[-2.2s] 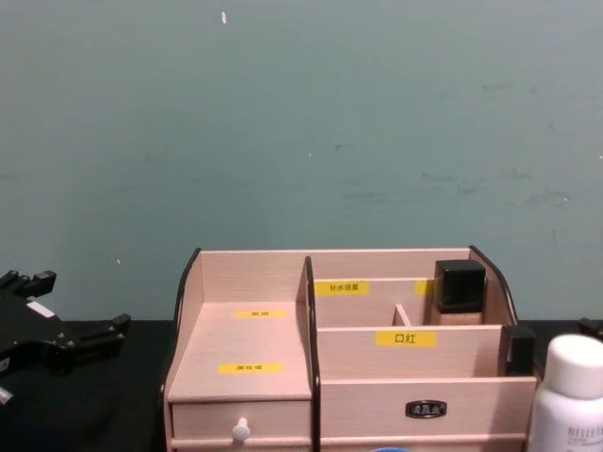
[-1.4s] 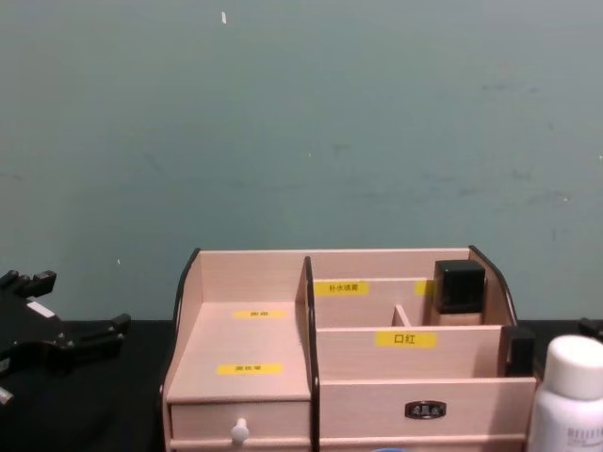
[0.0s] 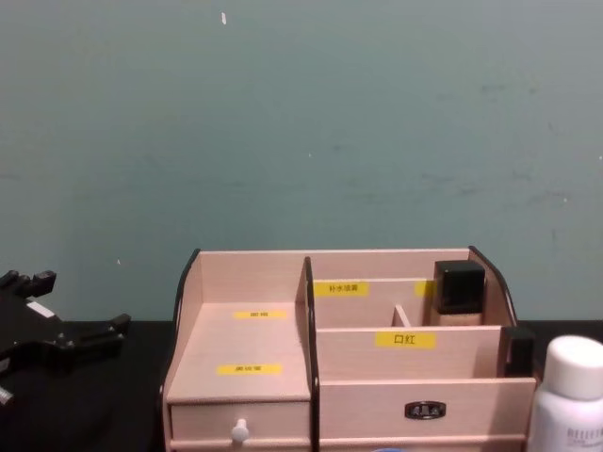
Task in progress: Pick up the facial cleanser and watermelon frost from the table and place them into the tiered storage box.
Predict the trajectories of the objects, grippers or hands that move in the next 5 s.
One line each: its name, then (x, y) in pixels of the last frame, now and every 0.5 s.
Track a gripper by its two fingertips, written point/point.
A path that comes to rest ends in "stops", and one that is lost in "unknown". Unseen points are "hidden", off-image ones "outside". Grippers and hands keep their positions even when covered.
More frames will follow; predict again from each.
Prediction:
white spray bottle: (569, 438) (569, 438) (569, 438) (569, 438) (569, 438) (569, 438) (569, 438) (569, 438) (570, 436) (567, 424) (518, 324)
robot's right gripper: outside outside outside outside (571, 440)/outside (546, 436)/outside (531, 438)/(587, 388) (528, 437)/(583, 390) (538, 427)/(572, 397) (537, 418)/(572, 389) (496, 301)/(533, 276)

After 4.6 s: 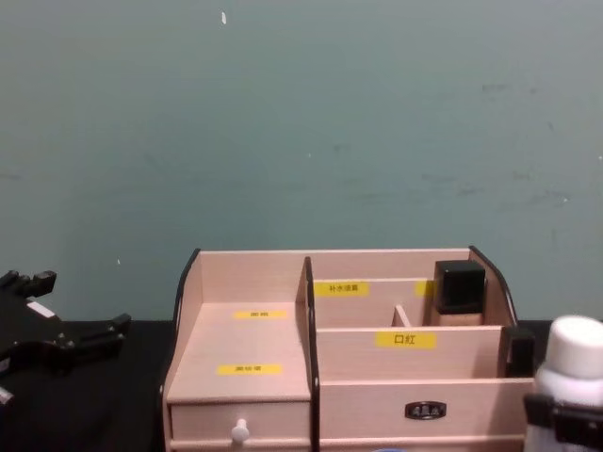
white spray bottle: (566, 421) (506, 300) (435, 233) (383, 225) (369, 234) (368, 248) (365, 276) (364, 291) (362, 295) (359, 299) (359, 299)
robot's right gripper: (535, 407)/(570, 378) (481, 272)/(519, 247) (394, 201)/(434, 181) (346, 208)/(385, 190) (340, 210)/(378, 192) (341, 228)/(379, 209) (340, 260)/(377, 241) (341, 276)/(378, 257) (338, 280)/(383, 257) (335, 267)/(396, 237) (359, 231)/(427, 198)

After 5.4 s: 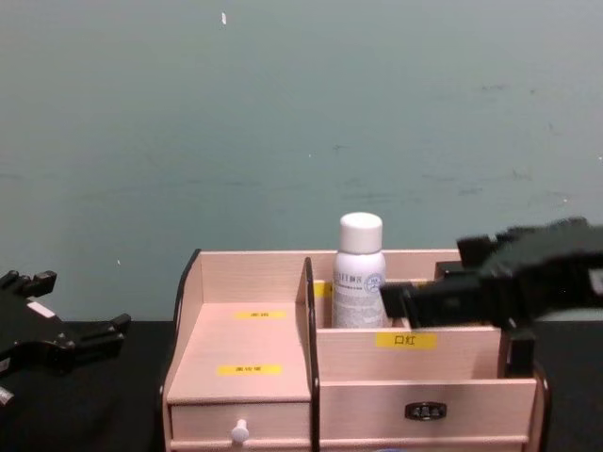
robot's right gripper: (395, 304)/(468, 256) outside/(520, 403) outside outside outside outside outside outside outside outside outside

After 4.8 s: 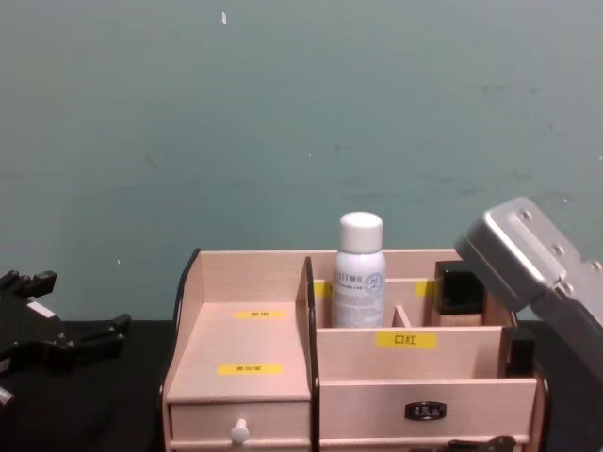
clear jar with blue lid: (389, 450) (357, 435) (300, 400) (250, 350) (253, 337) (253, 337) (254, 337) (255, 343) stops
robot's right gripper: outside outside/(401, 431) (271, 385)/(331, 344) (223, 337)/(283, 302) (228, 325)/(285, 294) (228, 321)/(284, 292) (231, 326)/(286, 296) (225, 330)/(293, 294) (229, 303)/(307, 263) (257, 236)/(342, 194) (411, 171)/(506, 128)

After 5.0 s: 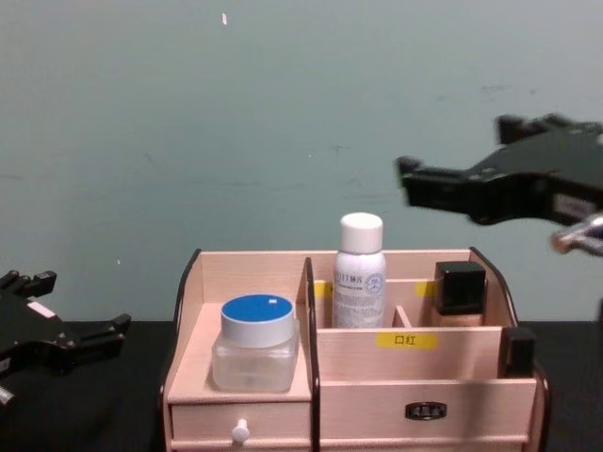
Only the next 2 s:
robot's right gripper: (411, 171)/(506, 128) (550, 207)/outside (555, 300)/outside (552, 317)/outside (552, 313)/outside

